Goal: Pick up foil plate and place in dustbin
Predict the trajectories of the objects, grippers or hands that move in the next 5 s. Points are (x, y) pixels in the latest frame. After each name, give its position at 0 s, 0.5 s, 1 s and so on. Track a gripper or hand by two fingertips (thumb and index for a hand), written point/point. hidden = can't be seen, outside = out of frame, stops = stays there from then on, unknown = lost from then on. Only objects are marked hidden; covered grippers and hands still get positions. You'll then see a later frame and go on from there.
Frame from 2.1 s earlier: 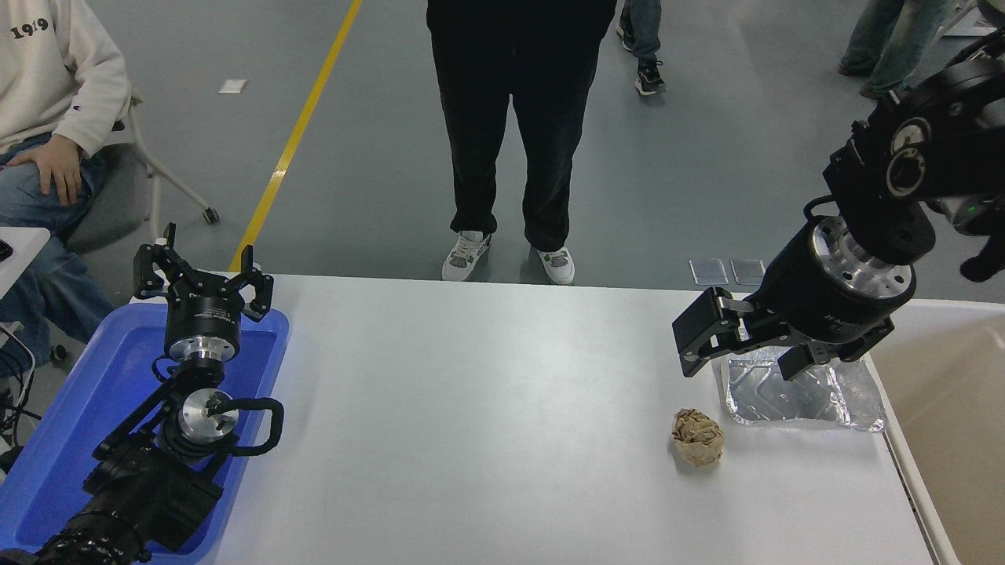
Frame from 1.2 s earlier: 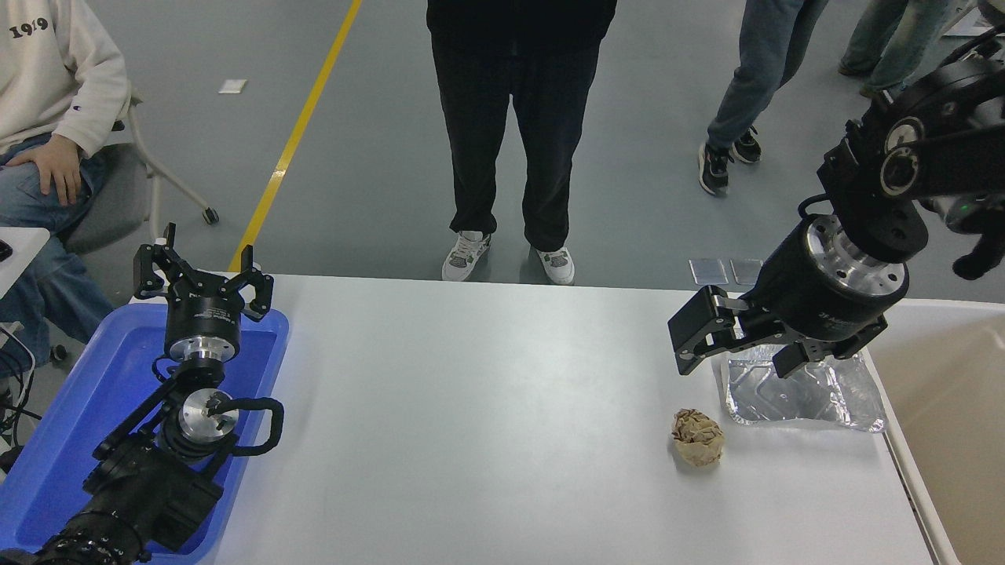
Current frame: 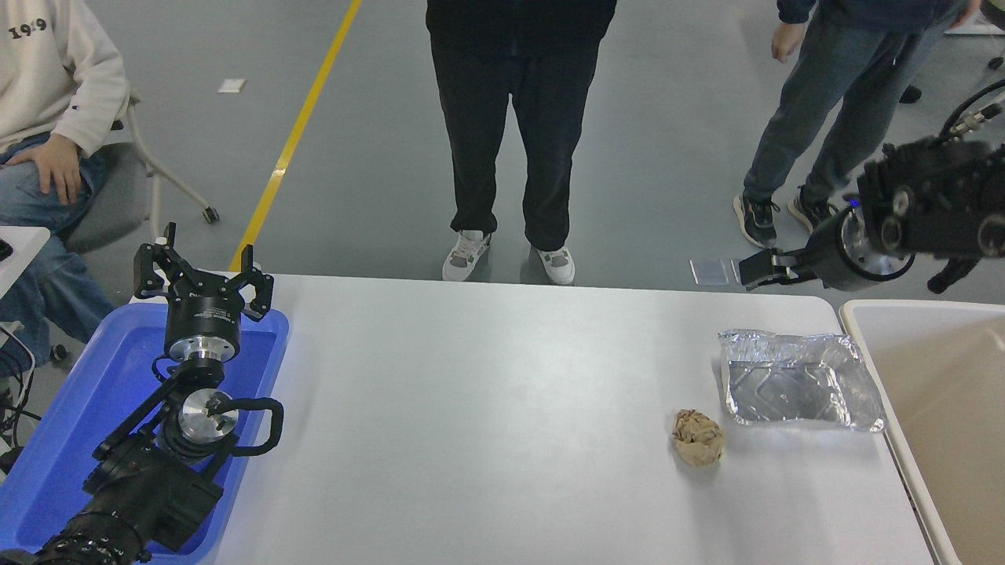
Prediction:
foil tray: (799, 380) (799, 380) (799, 380) (799, 380) (799, 380) (798, 377) (795, 368) (795, 348) (801, 300) (823, 242) (881, 171)
colorful puzzle cube: hidden hidden hidden hidden hidden hidden hidden (55, 165) (47, 153) (42, 156) (35, 146)
seated person's left hand: outside outside outside outside outside outside outside (39, 157)/(47, 170) (30, 149)/(41, 166) (26, 154)/(35, 169) (19, 153)/(31, 168)
seated person's right hand: (9, 162)/(44, 193) (9, 162)/(44, 193) (9, 162)/(44, 193) (9, 162)/(44, 193) (9, 162)/(44, 193) (10, 162)/(45, 193) (23, 160)/(52, 192) (65, 150)/(67, 181) (53, 139)/(52, 172) (45, 140)/(48, 175) (47, 134)/(37, 166)
walking person's left hand: (790, 53)/(780, 60) (807, 61)/(796, 67) (798, 63)/(787, 67) (842, 46)/(851, 55) (860, 19)/(868, 27) outside outside outside outside outside outside
robot's right gripper: (755, 284)/(825, 281) (775, 322)/(841, 319) (831, 343)/(899, 341) (839, 358)/(907, 361) (833, 381)/(898, 385) (848, 384)/(876, 386) (862, 386)/(862, 386) (859, 372)/(859, 372) (880, 311)/(880, 311) (904, 245)/(904, 245) (986, 178)/(986, 178)

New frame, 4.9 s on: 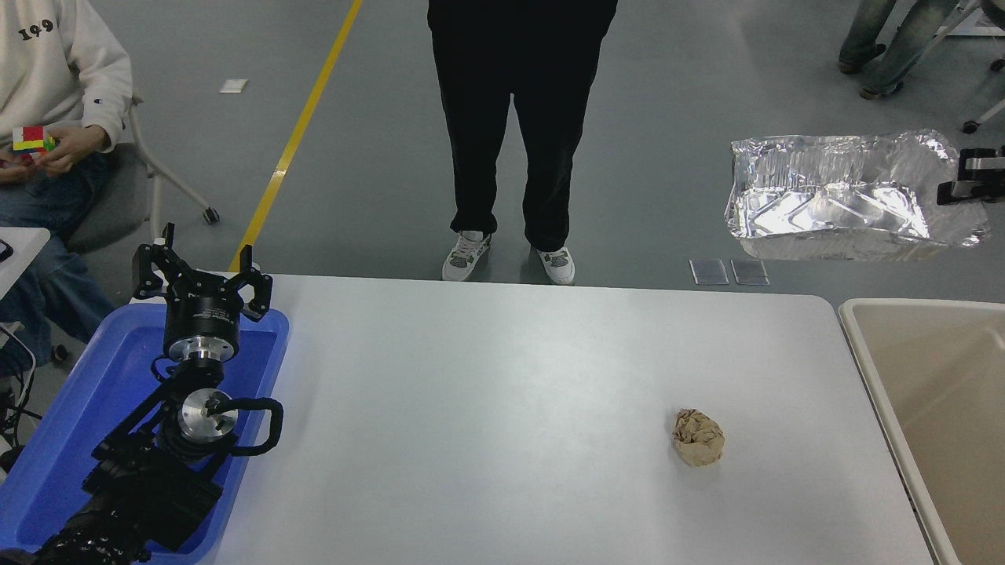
foil tray: (854, 196) (989, 71) hidden (1000, 341) (992, 399) hidden hidden hidden hidden hidden hidden
black smartphone: (2, 250) (2, 250) (2, 250) (2, 250) (2, 250) (2, 250) (2, 250) (2, 250) (42, 90) (41, 26) (35, 16)
seated person's left hand: (17, 154)/(30, 168) (23, 148)/(38, 166) (26, 148)/(32, 166) (24, 148)/(33, 166) (22, 140)/(25, 168) (19, 129)/(16, 165) outside outside (25, 44)/(38, 64) (18, 28)/(43, 43) (13, 20)/(42, 34)
seated person's right hand: (49, 133)/(35, 165) (42, 137)/(45, 171) (49, 144)/(44, 178) (44, 142)/(48, 176) (38, 143)/(49, 177) (38, 141)/(36, 176) (44, 138)/(24, 174) (48, 141)/(33, 173) (56, 70)/(33, 93) (60, 22)/(32, 35) (60, 14)/(23, 23)
robot's right gripper: (957, 192)/(957, 192) outside outside outside outside outside outside outside (1001, 233)/outside (933, 204)/outside (809, 220)/(893, 227)

